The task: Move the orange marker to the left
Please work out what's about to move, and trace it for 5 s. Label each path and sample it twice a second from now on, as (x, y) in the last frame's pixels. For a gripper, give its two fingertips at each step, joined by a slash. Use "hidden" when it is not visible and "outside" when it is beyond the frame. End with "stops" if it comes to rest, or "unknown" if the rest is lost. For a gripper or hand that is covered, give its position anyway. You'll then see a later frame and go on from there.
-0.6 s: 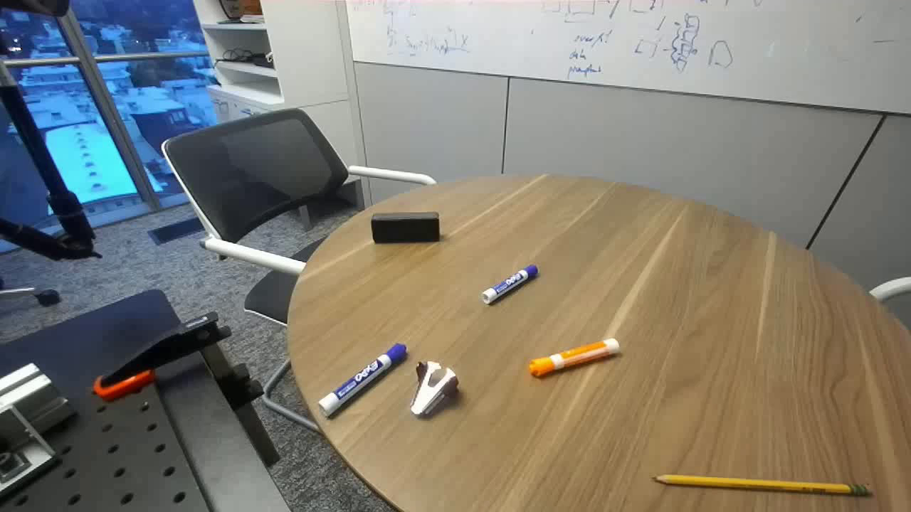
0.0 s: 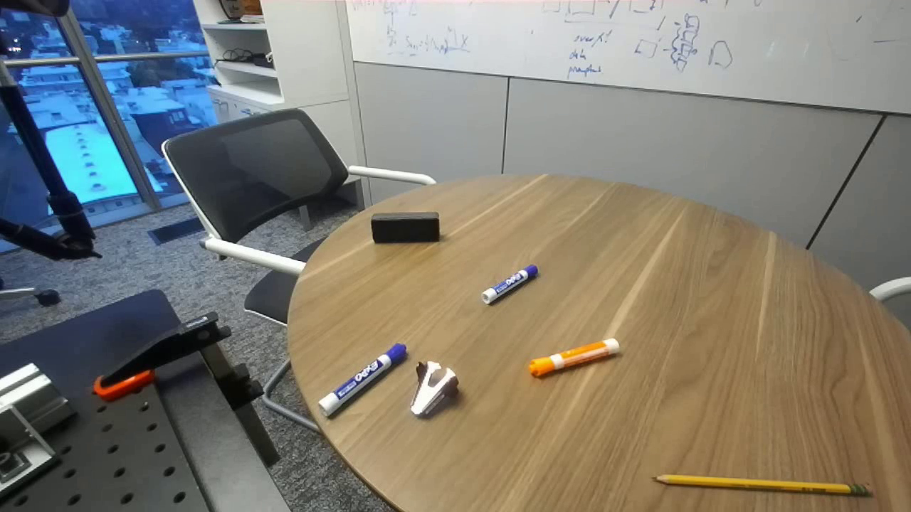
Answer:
gripper: outside outside outside outside (500, 15)/(410, 9) (605, 172)/(524, 136) (620, 269)/(557, 225) (607, 337)/(558, 294) (609, 372)/(562, 329) (605, 373)/(564, 337) (588, 373)/(573, 360)

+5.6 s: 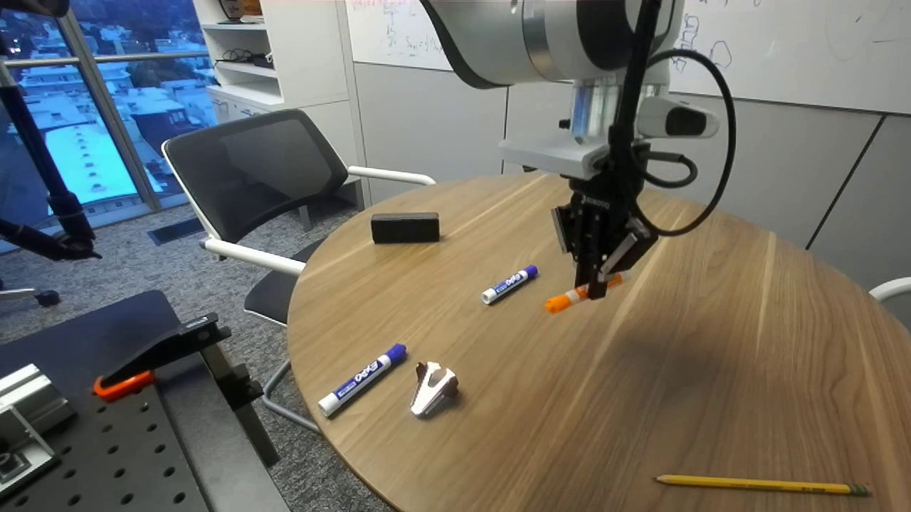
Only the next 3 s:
orange marker: (585, 292) (484, 262) (373, 259) (309, 280) (357, 276) (381, 284) (388, 290)
gripper: (597, 299)/(586, 293) (513, 235)/(502, 230) (373, 274)/(364, 269) (302, 279)/(297, 275) (373, 286)/(368, 282) (391, 293)/(378, 282) (393, 278)/(366, 258)

